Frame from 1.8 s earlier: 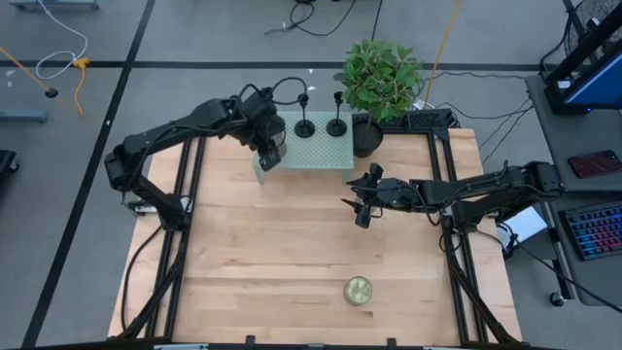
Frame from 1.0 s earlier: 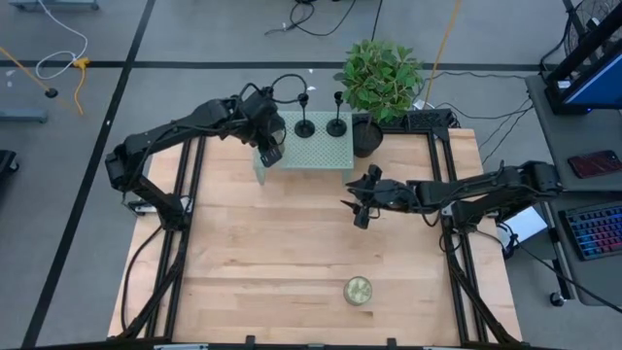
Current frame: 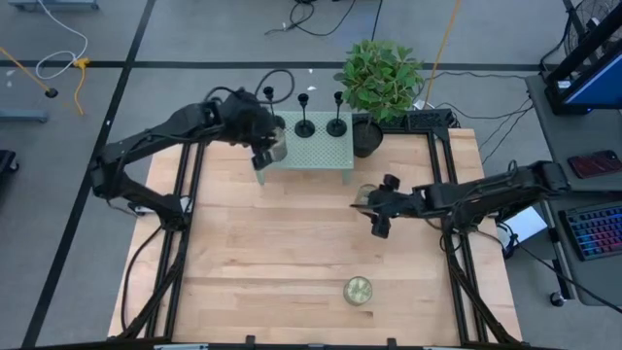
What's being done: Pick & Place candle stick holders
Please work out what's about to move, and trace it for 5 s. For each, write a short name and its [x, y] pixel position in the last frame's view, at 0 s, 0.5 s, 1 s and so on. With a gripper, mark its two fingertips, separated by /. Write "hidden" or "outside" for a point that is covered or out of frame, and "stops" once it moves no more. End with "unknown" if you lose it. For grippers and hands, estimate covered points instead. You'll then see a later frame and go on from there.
glass candle jar: [367, 198] [367, 198] [362, 196] [343, 179] [321, 159] [310, 149] [308, 146] [307, 146] [310, 148] stops
robot's left gripper: [274, 135]/[276, 141] [274, 155]/[274, 162] [275, 161]/[275, 168] [276, 157]/[276, 164] stops
robot's right gripper: [363, 211]/[367, 196] [364, 211]/[367, 200] [363, 202]/[363, 202] [333, 205]/[333, 205] [311, 169]/[311, 169] [310, 152]/[310, 152] [304, 150]/[304, 150] [304, 150]/[304, 149] [307, 149]/[307, 148] [302, 147]/[304, 142] [326, 154]/[327, 150]

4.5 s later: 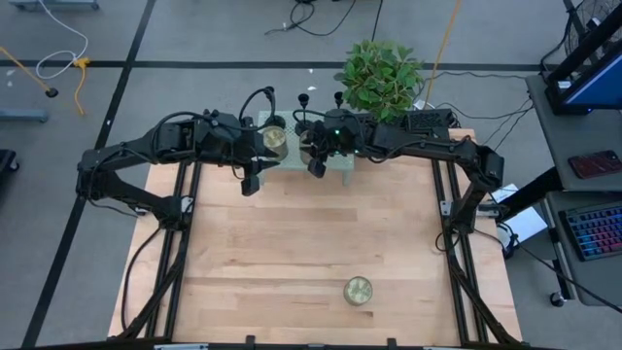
glass candle jar: [358, 291] [358, 291] [358, 291] [358, 291] [358, 291] [358, 291] [358, 291] [359, 291] [362, 284] [356, 267] [339, 208]
robot's right gripper: [302, 147]/[304, 142] [326, 154]/[327, 150] [326, 148]/[327, 145] [319, 151]/[321, 148] [331, 173]/[332, 169] [349, 255]/[346, 244] [369, 305]/[363, 294] [368, 310]/[363, 300] [366, 301]/[364, 298] [360, 280]/[360, 280] [340, 223]/[340, 222]

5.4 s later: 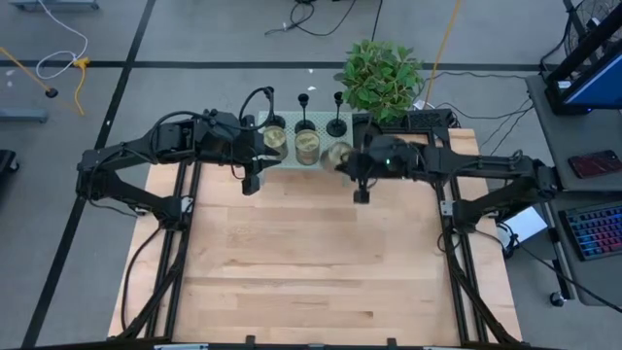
robot's left gripper: [280, 154]/[280, 161] [280, 154]/[280, 161] [280, 154]/[280, 161] [280, 154]/[280, 161] [279, 154]/[280, 162] [279, 154]/[280, 161] [279, 154]/[280, 161] [279, 154]/[280, 161] [271, 156]/[272, 163] [237, 168]/[237, 170] [232, 178]/[232, 179]
robot's right gripper: [336, 167]/[336, 167] [333, 159]/[333, 158] [336, 152]/[336, 151] [333, 154]/[334, 147] [331, 152]/[332, 144] [334, 172]/[334, 169] [337, 160]/[337, 160] [337, 155]/[337, 155] [341, 162]/[341, 162] [375, 173]/[375, 173] [391, 182]/[391, 182]

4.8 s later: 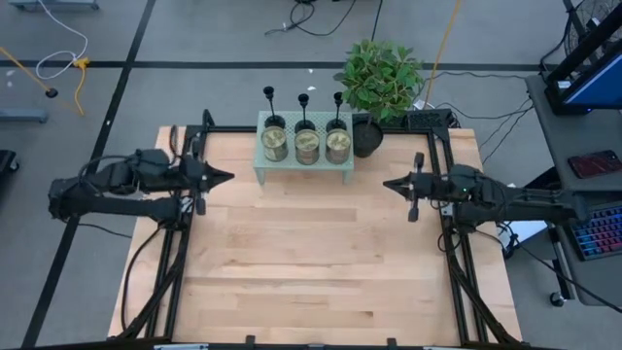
robot's left gripper: [236, 175]/[236, 176] [231, 184]/[231, 184] [233, 189]/[233, 190] [242, 195]/[242, 195] stops
robot's right gripper: [385, 181]/[385, 181] [396, 184]/[396, 184] [397, 188]/[397, 188] [397, 189]/[397, 189] [397, 189]/[397, 189] [393, 191]/[393, 191] stops

